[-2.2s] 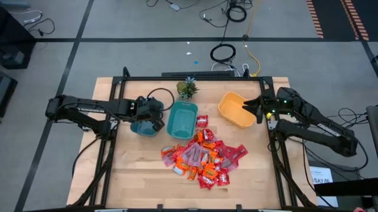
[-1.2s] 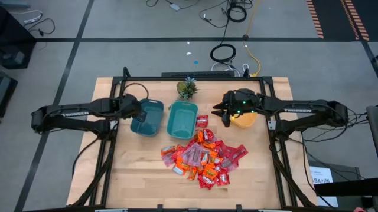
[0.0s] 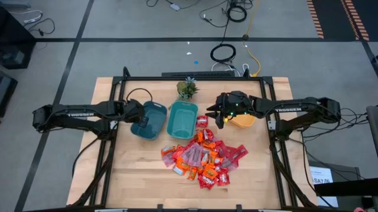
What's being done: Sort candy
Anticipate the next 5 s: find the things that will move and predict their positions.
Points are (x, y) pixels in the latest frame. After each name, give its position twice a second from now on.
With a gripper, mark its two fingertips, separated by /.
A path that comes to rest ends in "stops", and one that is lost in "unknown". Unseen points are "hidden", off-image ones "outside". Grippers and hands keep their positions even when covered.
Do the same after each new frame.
blue plastic container: (149, 120) (147, 130) (145, 138) stops
robot's left gripper: (139, 118)/(139, 118) (136, 130)/(136, 130) (134, 134)/(134, 134) (134, 133)/(135, 133) (135, 134)/(137, 135) (134, 134)/(136, 134) (132, 130)/(134, 131) (137, 131)/(139, 132) (140, 136)/(142, 137) (142, 137)/(143, 138) (143, 136)/(144, 138)
robot's right gripper: (205, 114)/(206, 109) (196, 111)/(197, 106) (182, 111)/(182, 106) (180, 112)/(179, 107) (181, 113)/(181, 108) (182, 114)/(181, 108) (182, 113)/(181, 108) (177, 110)/(175, 104) (172, 113)/(169, 109) stops

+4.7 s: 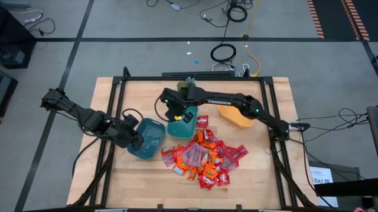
teal plastic container: (182, 120) (182, 120) (182, 121) (182, 112) (182, 104) (182, 105) (182, 108) stops
robot's right gripper: (174, 112)/(171, 109) (172, 114)/(169, 112) (174, 114)/(172, 113) (180, 101)/(179, 101) (182, 85)/(182, 85) (184, 98)/(184, 98) (180, 98)/(180, 97) (183, 96)/(183, 93) (194, 92)/(195, 89) (212, 117)/(212, 115) (225, 122)/(225, 121)

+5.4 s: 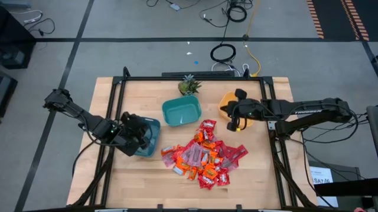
robot's left gripper: (149, 124)/(151, 127) (151, 124)/(153, 125) (148, 115)/(149, 117) (146, 108)/(148, 110) (146, 108)/(148, 111) (145, 107)/(149, 114) (147, 108)/(152, 115) (151, 112)/(155, 119) stops
robot's right gripper: (220, 108)/(220, 107) (218, 98)/(218, 97) (224, 96)/(224, 96) (222, 98)/(223, 97) (224, 97)/(225, 96) (222, 100)/(226, 95) (226, 121)/(229, 115) (210, 125)/(213, 119) (207, 125)/(210, 120) (207, 127)/(209, 124) (213, 118)/(213, 117)

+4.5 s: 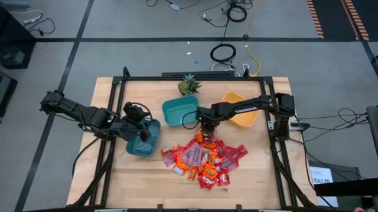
robot's left gripper: (151, 114)/(156, 120) (151, 113)/(156, 120) (152, 113)/(157, 120) (154, 113)/(158, 120) (153, 113)/(158, 120) (153, 113)/(158, 120) (153, 113)/(158, 120) (153, 113)/(158, 120) (160, 120)/(164, 127) (172, 134)/(175, 142) (172, 142)/(175, 148)
robot's right gripper: (207, 127)/(209, 124) (213, 118)/(213, 117) (238, 105)/(238, 105) (240, 101)/(240, 101) (238, 101)/(241, 98) (238, 101)/(242, 99) (238, 106)/(242, 103) (238, 112)/(242, 109) (240, 128)/(243, 124) (245, 125)/(247, 121) (246, 127)/(247, 123)

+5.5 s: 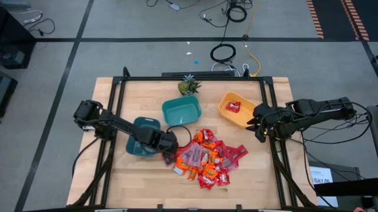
orange wrapped candy: (168, 151) hidden hidden (159, 128) (151, 126) (142, 125) (140, 126) (137, 137) (135, 145) stops
robot's left gripper: (167, 146)/(171, 152) (165, 147)/(167, 150) (170, 149)/(170, 150) (167, 135)/(167, 136) (145, 124)/(145, 124) (139, 126)/(139, 126) stops
robot's right gripper: (246, 128)/(247, 124) (244, 128)/(246, 124) (244, 128)/(246, 124) (244, 128)/(246, 124) (241, 127)/(242, 123) (240, 127)/(242, 123) stops

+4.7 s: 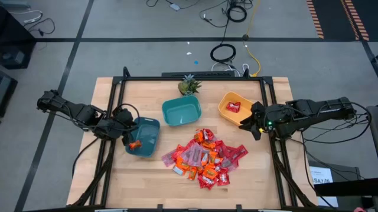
red candy packet: (208, 135) (208, 135) (208, 135) (208, 135) (208, 135) (208, 135) (208, 135) (210, 132) (222, 117) (232, 108) (237, 106)
robot's left gripper: (137, 124)/(139, 128) (138, 124)/(139, 128) (138, 124)/(139, 128) (138, 124)/(139, 128) (139, 125)/(140, 128) (145, 126)/(146, 130) (143, 120)/(143, 124) stops
robot's right gripper: (239, 127)/(240, 123) (238, 126)/(240, 120) (238, 127)/(240, 120) (226, 134)/(227, 125) (213, 137)/(215, 128) (209, 138)/(211, 130) (206, 136)/(208, 129) (208, 132)/(208, 132) (218, 120)/(218, 120) (237, 106)/(237, 106) (240, 106)/(241, 105)

